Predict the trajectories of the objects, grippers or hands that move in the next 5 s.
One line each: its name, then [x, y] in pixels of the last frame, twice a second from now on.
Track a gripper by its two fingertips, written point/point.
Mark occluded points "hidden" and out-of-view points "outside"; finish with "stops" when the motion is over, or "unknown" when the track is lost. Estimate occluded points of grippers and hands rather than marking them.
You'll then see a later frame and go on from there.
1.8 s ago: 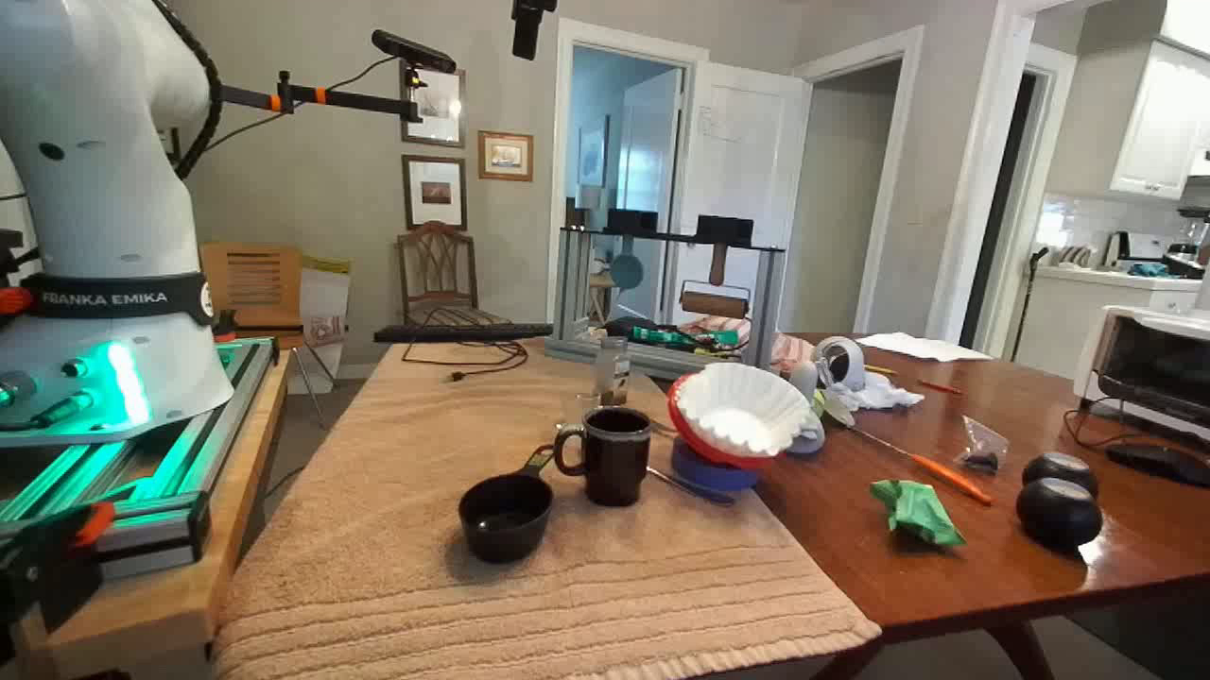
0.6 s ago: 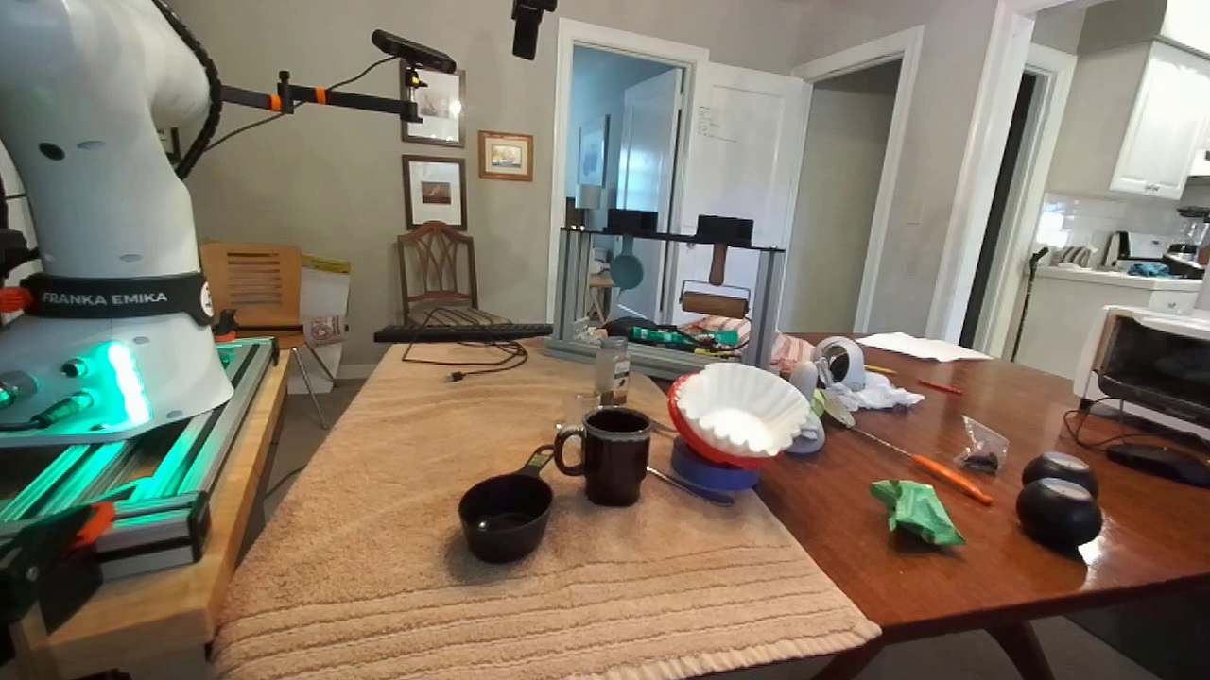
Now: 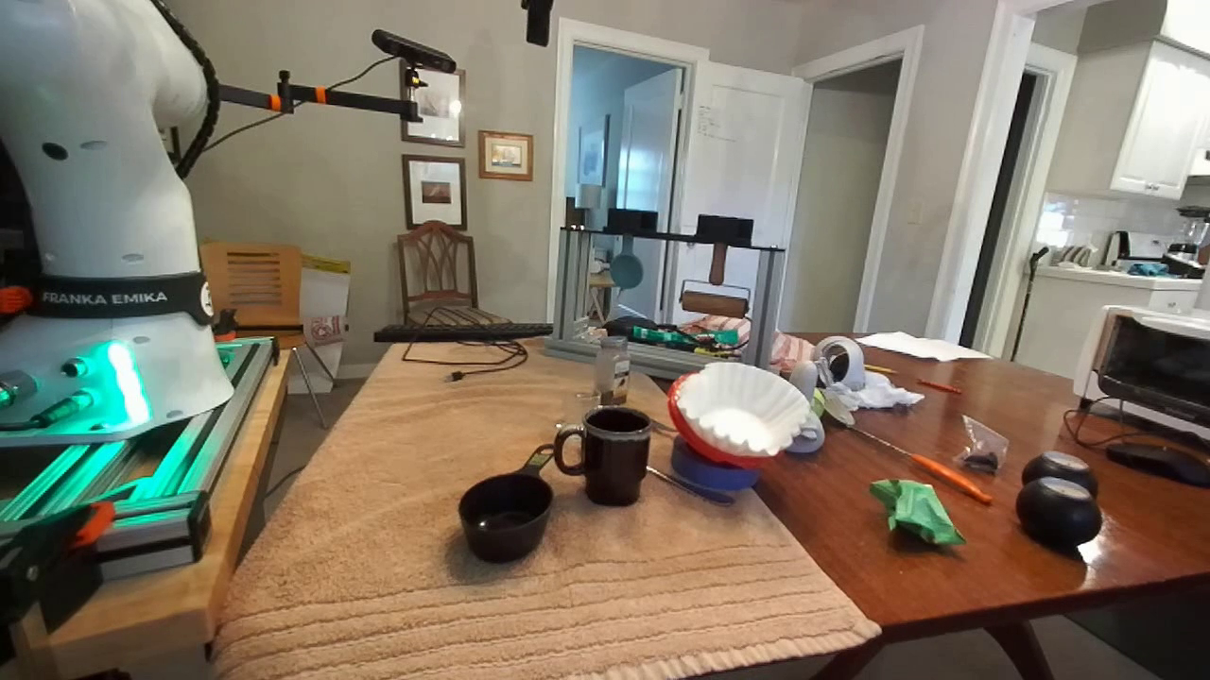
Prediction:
gripper: outside/[538, 42] outside/[567, 5] outside/[585, 26] [645, 28]/[599, 52] [642, 57]/[595, 75] [640, 141]/[596, 144] [637, 181]/[593, 179] [626, 206]/[585, 197] [635, 202]/[594, 195] [648, 210]/[607, 205] [661, 213]/[620, 208]

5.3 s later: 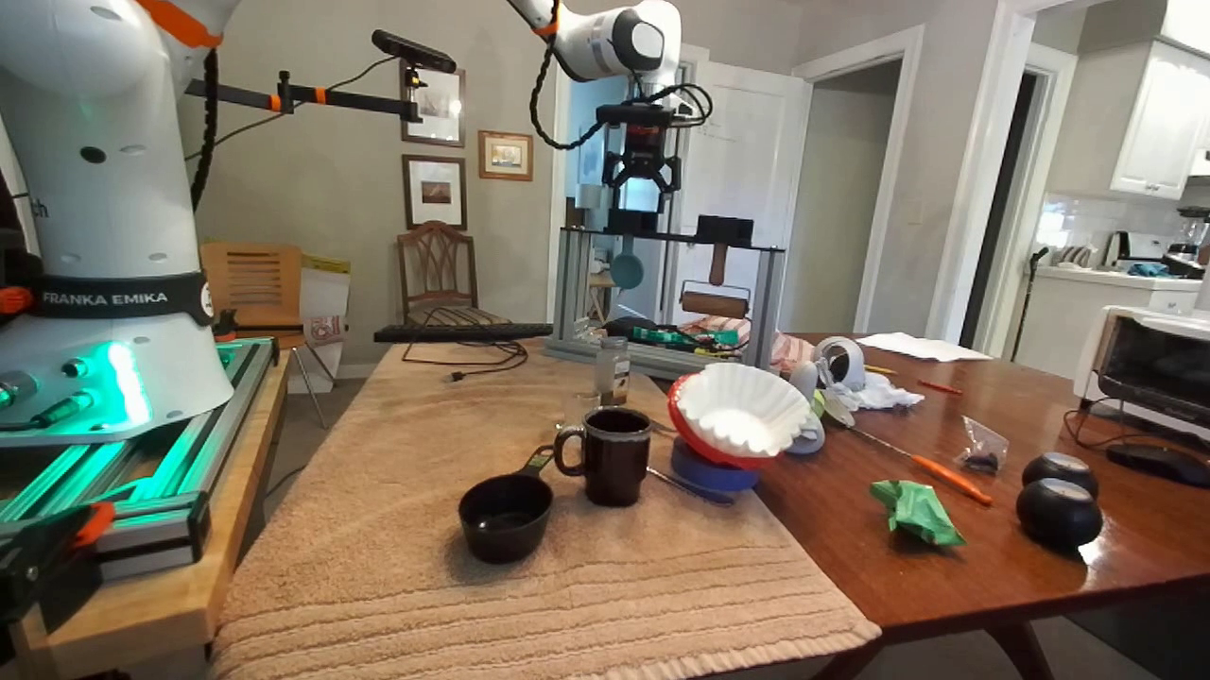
teal ladle with black block handle: [630, 246] [630, 246] [630, 246] [630, 246] [630, 246] [630, 246] [630, 246] [620, 231] [610, 217] [626, 212] [630, 213]
gripper: [660, 213]/[618, 209] [657, 215]/[613, 211] [647, 219]/[605, 213] [643, 219]/[601, 212] [642, 218]/[601, 212] [641, 220]/[612, 218] [641, 221]/[621, 219] [641, 216]/[620, 214] [627, 193]/[605, 190] [641, 182]/[622, 182] [645, 183]/[629, 184]

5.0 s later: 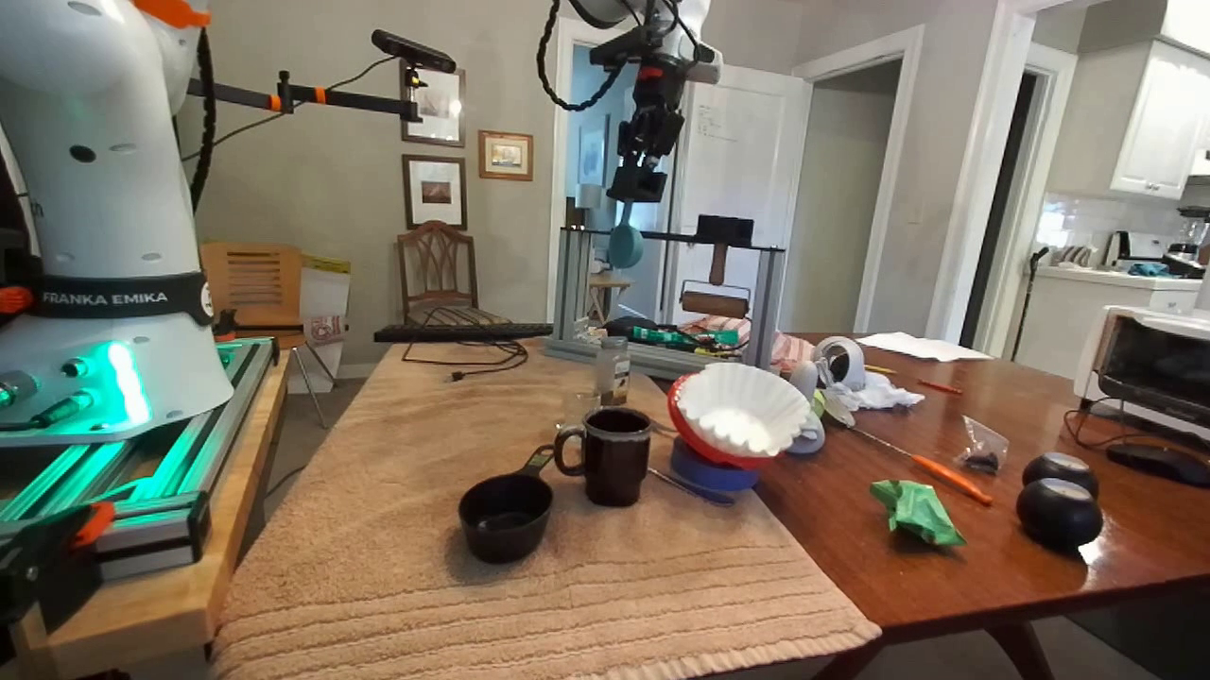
teal ladle with black block handle: [630, 213] [660, 226] [695, 232] [730, 239] [783, 251] [805, 276] [827, 280] [877, 291] [856, 312] [836, 332] [821, 349]
gripper: [645, 183]/[629, 184] [667, 199]/[659, 199] [726, 206]/[725, 206] [734, 209]/[737, 209] [779, 219]/[788, 218] [797, 245]/[807, 246] [816, 245]/[822, 245] [879, 266]/[870, 263] [866, 308]/[850, 308] [838, 313]/[822, 313] [821, 313]/[808, 314]

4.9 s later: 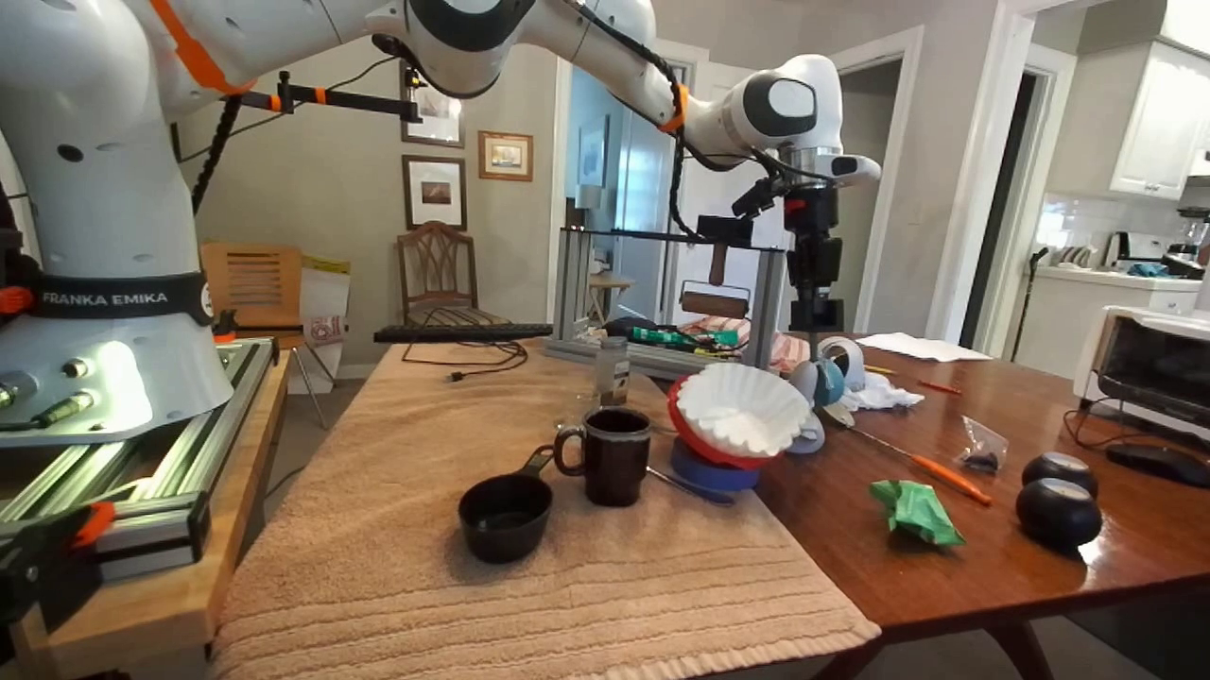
teal ladle with black block handle: [821, 348] [824, 355] [790, 365] [771, 362] [772, 358] [788, 347] [783, 345] [756, 354] [729, 353] [709, 344] [717, 342]
gripper: [821, 313]/[809, 314] [828, 323]/[813, 319] [801, 342]/[786, 334] [784, 336]/[774, 331] [783, 335]/[775, 331] [804, 316]/[791, 310] [799, 312]/[787, 306] [775, 330]/[774, 323] [754, 327]/[757, 321] [714, 312]/[723, 308] [721, 309]/[738, 311]

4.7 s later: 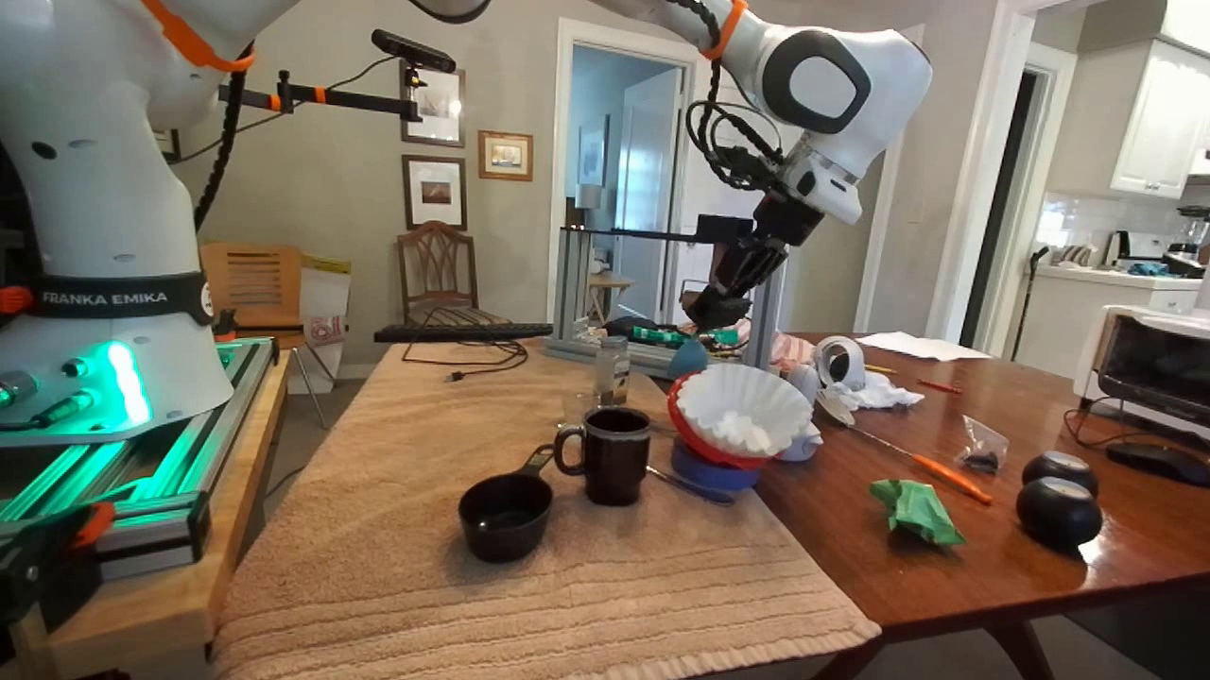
teal ladle with black block handle: [703, 336] [728, 347] [725, 353] [720, 359] [722, 365] [732, 372] [741, 374] [733, 369] [716, 363] [695, 356] [688, 353]
gripper: [712, 308]/[726, 307] [730, 314]/[751, 318] [730, 325]/[756, 333] [719, 321]/[745, 330] [721, 329]/[749, 338] [730, 337]/[757, 346] [737, 337]/[764, 344] [736, 334]/[762, 341] [727, 332]/[752, 339] [698, 330]/[721, 341] [692, 330]/[714, 341]

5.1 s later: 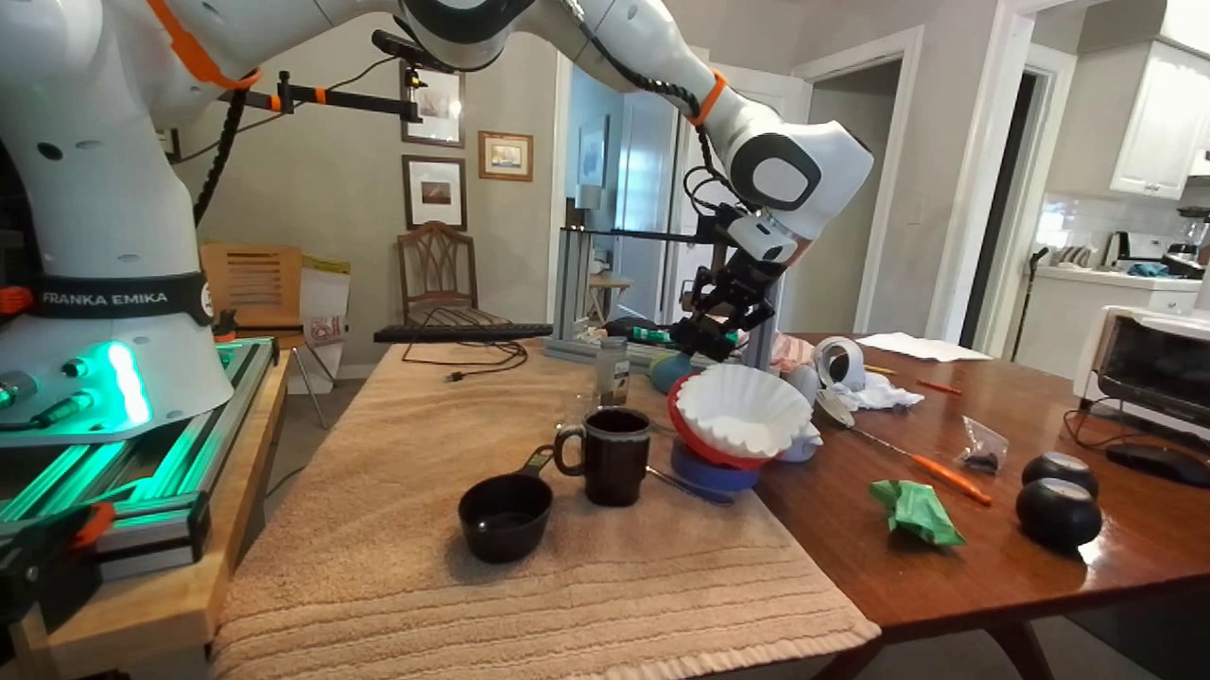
teal ladle with black block handle: [688, 353] [685, 353] [681, 349] [677, 346] [675, 349] [664, 351] [639, 347] [605, 340] [577, 330] [562, 313] [567, 306]
yellow-green tennis ball: hidden hidden hidden hidden hidden hidden [615, 350] [579, 342] [551, 331] [535, 313] [537, 308]
gripper: [692, 330]/[714, 341] [691, 329]/[712, 342] [675, 319]/[695, 334] [682, 320]/[702, 334] [681, 327]/[700, 341] [677, 334]/[695, 344] [647, 344]/[663, 347] [621, 344]/[633, 341] [592, 325]/[602, 322] [583, 310]/[591, 307] [588, 301]/[595, 299]

